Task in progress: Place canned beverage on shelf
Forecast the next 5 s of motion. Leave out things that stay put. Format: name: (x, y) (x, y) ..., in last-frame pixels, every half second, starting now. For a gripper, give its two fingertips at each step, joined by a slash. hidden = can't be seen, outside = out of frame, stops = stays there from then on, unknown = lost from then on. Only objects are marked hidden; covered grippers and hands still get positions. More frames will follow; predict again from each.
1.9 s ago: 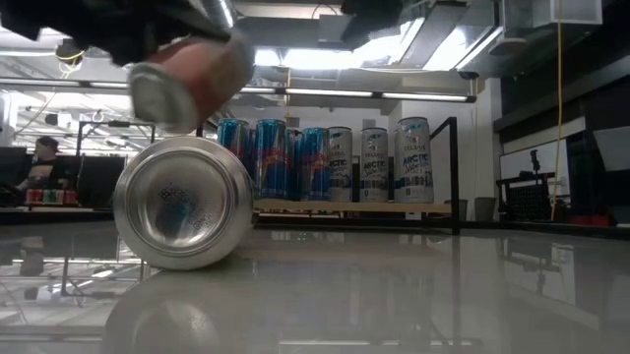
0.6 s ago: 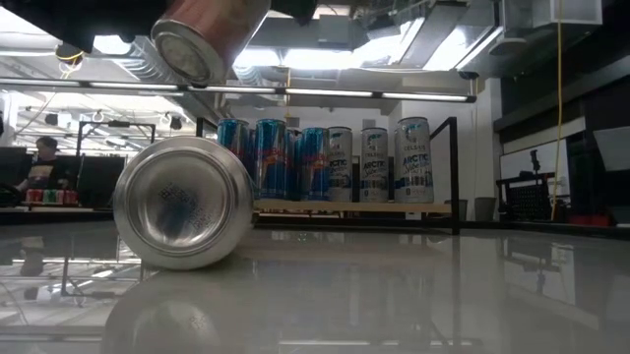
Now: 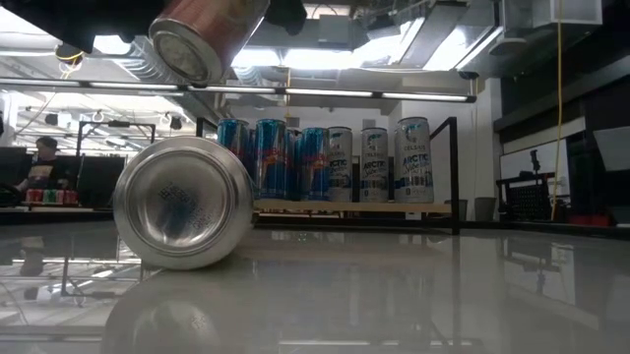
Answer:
pink and white Spindrift can: (214, 24) (202, 19) (199, 19) (206, 19) (232, 13) (255, 5) (284, 17) (329, 82) (320, 151) (311, 156) (311, 156)
robot's left gripper: (250, 29)/outside (244, 21)/outside (245, 21)/outside (247, 31)/outside (245, 39)/outside (243, 44)/outside (228, 78)/(198, 13) (233, 88)/(210, 30) (233, 88)/(210, 30) (235, 90)/(214, 33) (235, 90)/(214, 33)
robot's right gripper: outside/(227, 9) outside/(212, 13) outside/(207, 4) outside/(208, 7) outside/(234, 10) outside outside (322, 61)/(322, 73) (308, 134)/(312, 137) (302, 137)/(308, 138) (303, 139)/(310, 139)

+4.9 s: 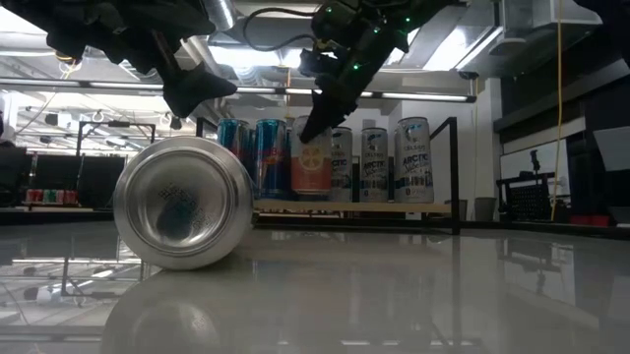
robot's left gripper: (235, 90)/(214, 33) (235, 90)/(214, 33) (235, 90)/(214, 34) (235, 90)/(214, 33) (235, 90)/(213, 33) (230, 89)/(208, 25) (230, 84)/(219, 14) (166, 87)/(184, 41) outside outside outside
robot's right gripper: (303, 138)/(309, 139) (304, 139)/(311, 139) (304, 140)/(311, 139) (304, 140)/(311, 139) (303, 139)/(312, 139) (303, 139)/(312, 138) (322, 109)/(327, 114) (364, 62)/(357, 77) (427, 76)/(406, 93) (390, 66)/(373, 82) (387, 65)/(371, 81)

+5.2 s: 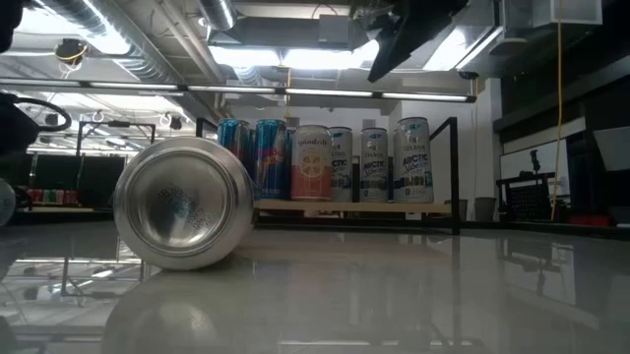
white and blue Celsius can: (0, 202) (30, 194) (154, 80) (232, 51) (268, 91) (300, 116) (333, 141) (365, 166) (361, 167) stops
robot's left gripper: outside outside/(13, 205) (183, 111)/(198, 62) (253, 59)/(256, 20) (278, 98)/(286, 80) (331, 138)/(339, 124) (373, 153)/(384, 143) (372, 168)/(384, 160) (372, 168)/(384, 161) (368, 170)/(385, 160) (367, 163)/(386, 150)
robot's right gripper: (386, 64)/(370, 81) (382, 62)/(367, 78) (363, 2)/(339, 40) outside outside/(304, 21) (323, 5)/(317, 42) (326, 8)/(319, 44) (335, 25)/(329, 57) (337, 27)/(331, 59) (338, 26)/(331, 59) (350, 26)/(338, 63)

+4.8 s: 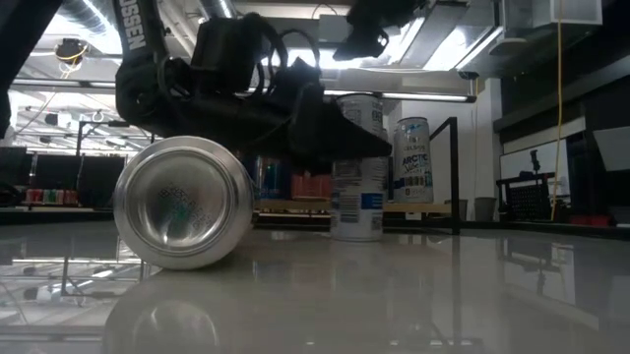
robot's left gripper: (371, 163)/(388, 149) (364, 156)/(384, 143) (322, 152)/(333, 136) (264, 152)/(262, 109) (257, 149)/(253, 95) (255, 148)/(249, 92) (255, 148)/(249, 92) (255, 148)/(249, 93) (257, 148)/(252, 96) (260, 144)/(256, 108) (261, 140)/(255, 112)
robot's right gripper: (346, 22)/(334, 59) (356, 31)/(343, 67) (362, 35)/(347, 70) (366, 50)/(342, 78) (369, 91)/(331, 107) (368, 122)/(332, 129) (364, 129)/(330, 134) (361, 144)/(331, 147) (351, 144)/(337, 149) (337, 149)/(353, 155) (347, 146)/(379, 155)

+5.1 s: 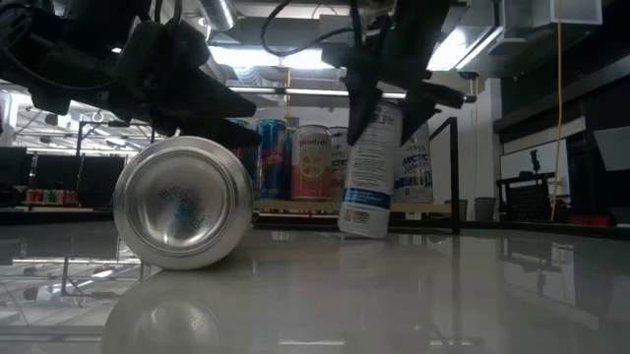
white and blue Celsius can: (370, 169) (381, 169) (393, 169) (400, 169) (400, 169) (395, 168) (384, 168) stops
robot's left gripper: (261, 140)/(255, 112) (261, 140)/(254, 113) (254, 157)/(247, 135) stops
robot's right gripper: (354, 146)/(387, 154) (371, 148)/(406, 154) (372, 152)/(409, 157) (368, 151)/(413, 159) (366, 150)/(415, 159) (369, 150)/(419, 161) (347, 99)/(393, 120) (331, 29)/(366, 64) outside/(337, 23) (389, 25)/(350, 39) (406, 79)/(358, 90)

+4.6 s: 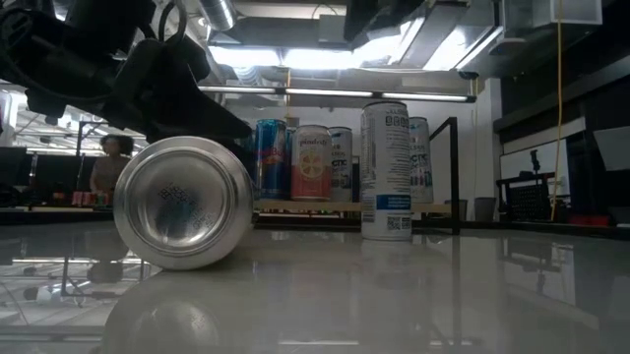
white and blue Celsius can: (386, 170) (386, 170) (386, 170) (386, 170) (386, 171) (382, 172) (399, 172) (419, 167) (434, 163) (431, 171) (431, 171)
robot's right gripper: (389, 26)/(349, 41) (403, 91)/(356, 99) (414, 121)/(363, 125) (410, 139)/(363, 137) (402, 135)/(366, 136) (385, 136)/(376, 139) (377, 138)/(405, 143) (418, 126)/(454, 126) (414, 130)/(450, 129) (410, 135)/(446, 135) (409, 135)/(445, 135)

